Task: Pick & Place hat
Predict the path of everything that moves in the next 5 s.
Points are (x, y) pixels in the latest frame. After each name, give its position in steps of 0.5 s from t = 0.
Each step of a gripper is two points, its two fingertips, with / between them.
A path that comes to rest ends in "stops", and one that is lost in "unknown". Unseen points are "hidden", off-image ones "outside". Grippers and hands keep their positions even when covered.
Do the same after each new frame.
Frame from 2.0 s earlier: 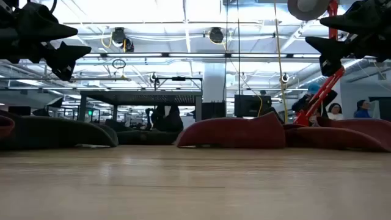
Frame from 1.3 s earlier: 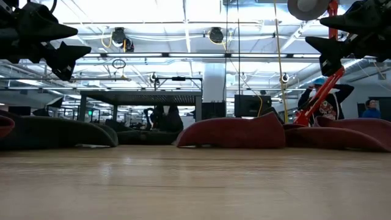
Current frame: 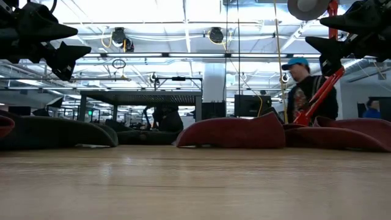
robot's right gripper: (320, 27)/(307, 44) (320, 27)/(307, 44) (317, 28)/(305, 44) (316, 19)/(305, 38) outside/(301, 13) outside outside outside outside outside/(266, 6) (335, 33)/(341, 40)

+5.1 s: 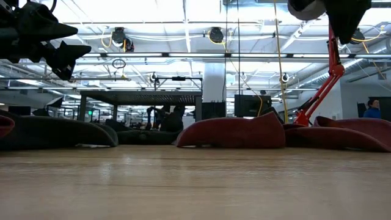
dark red baseball cap: (338, 134) (338, 134) (338, 134) (338, 134) (338, 134) (338, 134) (335, 131) (329, 120) (320, 92) (296, 56) (226, 16)
dark red baseball cap: (233, 132) (233, 132) (233, 132) (233, 132) (233, 132) (233, 132) (233, 132) (233, 132) (231, 132) (228, 131) (220, 130)
robot's right gripper: (342, 39)/(348, 43) (334, 52)/(341, 54) (343, 90)/(348, 87) (343, 120)/(348, 116) (350, 138)/(354, 130) (348, 135)/(349, 132) (349, 133)/(349, 133) (350, 107)/(350, 107) (334, 62)/(334, 62) (325, 14)/(325, 14) outside

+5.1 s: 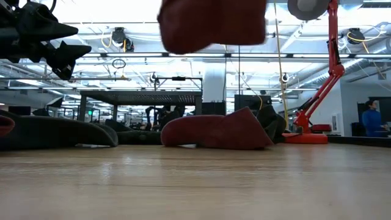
dark red baseball cap: (213, 9) (196, 8) (179, 7) (162, 6) (155, 4) hidden hidden hidden hidden (146, 2) (109, 5)
robot's left gripper: (89, 47)/(75, 31) (89, 47)/(75, 31) (89, 47)/(75, 29) (91, 13)/outside outside outside outside outside outside outside outside

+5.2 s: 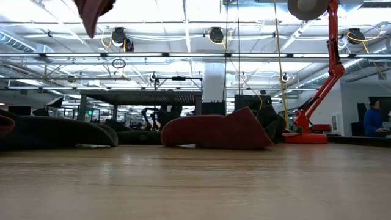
dark red baseball cap: (94, 6) (109, 3) (118, 2) (125, 1) (159, 4) (190, 5) (209, 5) (220, 5) (223, 5) (224, 6) (206, 9)

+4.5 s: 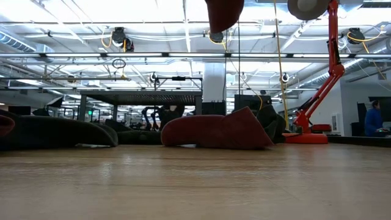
dark red baseball cap: (224, 6) (206, 9) (182, 21) (154, 44) (130, 61) (120, 69) (125, 74) (127, 76) (129, 78) stops
robot's left gripper: outside outside outside (150, 12)/(150, 12) (126, 33)/(126, 33) (127, 48)/(127, 48) (134, 56)/(134, 56) (143, 59)/(143, 59) (149, 63)/(153, 62) (144, 56)/(155, 53) (119, 55)/(129, 56)

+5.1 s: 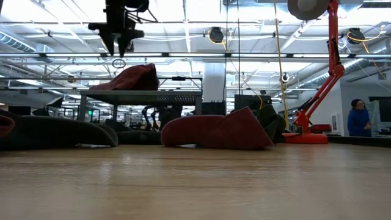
robot's left gripper: (114, 56)/(123, 58) (97, 77)/(103, 79) (91, 87)/(97, 89) (87, 88)/(93, 90) (89, 78)/(96, 79) (112, 39)/(119, 34) outside outside outside (177, 59)/(172, 52) (194, 106)/(191, 109)

